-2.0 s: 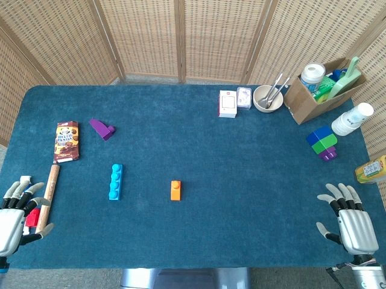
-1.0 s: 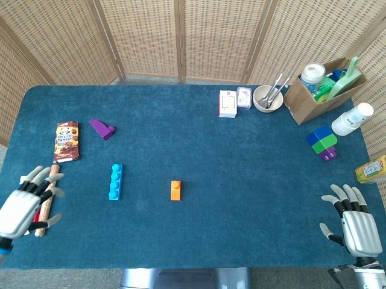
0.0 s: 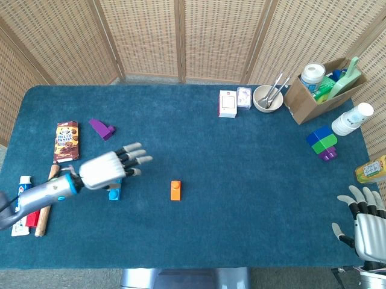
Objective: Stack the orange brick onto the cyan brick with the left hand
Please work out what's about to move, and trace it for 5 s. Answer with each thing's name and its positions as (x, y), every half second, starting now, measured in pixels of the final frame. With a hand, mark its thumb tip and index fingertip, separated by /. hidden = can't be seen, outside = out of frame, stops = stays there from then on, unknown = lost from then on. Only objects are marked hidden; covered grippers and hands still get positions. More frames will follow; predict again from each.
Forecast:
orange brick: (176, 190) (176, 190) (176, 190) (176, 190) (176, 190) (176, 190) (175, 190) (173, 187) (154, 188) (135, 188) (122, 188)
left robot hand: (119, 185)/(141, 173) (141, 188)/(163, 181) (160, 184)/(180, 181) (167, 184)/(188, 183) (169, 185)/(191, 186) (170, 187)/(188, 188) (170, 187)/(185, 189) (168, 185)/(182, 186) (149, 186)/(162, 186) (129, 186)/(143, 186) (116, 186)/(130, 186)
right robot hand: (333, 223)/(338, 197) (342, 223)/(348, 197) (350, 225)/(358, 199) (356, 228)/(364, 202) (361, 229)/(370, 204) (366, 231)/(376, 205) (368, 232)/(379, 207) (365, 230)/(375, 205) (349, 224)/(356, 198) (340, 220)/(346, 195) (339, 219)/(345, 194)

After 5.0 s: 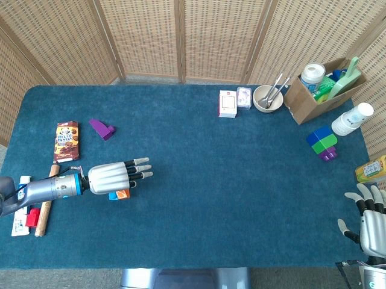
orange brick: (122, 188) (116, 187) (110, 190) (112, 189) (112, 189) (111, 188) (111, 188) (114, 187) (117, 188) (120, 188) (122, 188)
long cyan brick: (116, 182) (116, 182) (116, 182) (116, 182) (116, 182) (116, 182) (116, 182) (118, 181) (121, 181) (123, 181) (124, 180)
left robot hand: (116, 186)/(130, 186) (111, 185)/(125, 185) (104, 187)/(118, 187) (107, 187)/(121, 187) (106, 187)/(120, 187) (105, 186)/(119, 185) (106, 186)/(120, 186) (109, 186)/(124, 187) (112, 186)/(127, 187) (114, 187)/(130, 188) (115, 187)/(139, 185)
right robot hand: (339, 219)/(345, 194) (339, 219)/(345, 193) (337, 218)/(343, 193) (340, 219)/(347, 194) (340, 219)/(346, 193) (340, 219)/(346, 193) (340, 218)/(347, 193) (341, 218)/(348, 193) (343, 219)/(351, 193) (346, 220)/(353, 194) (348, 221)/(356, 196)

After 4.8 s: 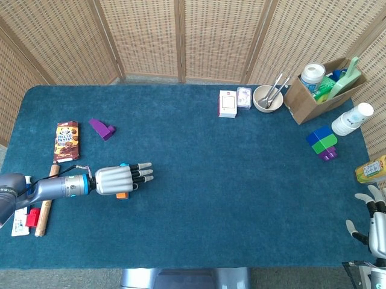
left robot hand: (115, 187)/(133, 188) (115, 186)/(148, 179) (113, 185)/(148, 170) (115, 189)/(144, 172) (116, 188)/(141, 170) (120, 193)/(138, 170) (124, 196)/(136, 169) (130, 196)/(141, 169) (133, 193)/(143, 167) stops

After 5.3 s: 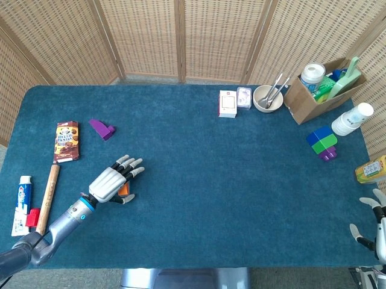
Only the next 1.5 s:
left robot hand: (134, 195)/(144, 169) (136, 190)/(145, 162) (122, 189)/(129, 156) (78, 198)/(76, 164)
right robot hand: (352, 224)/(360, 199) (352, 225)/(361, 199) (353, 218)/(359, 192) (346, 212)/(349, 186)

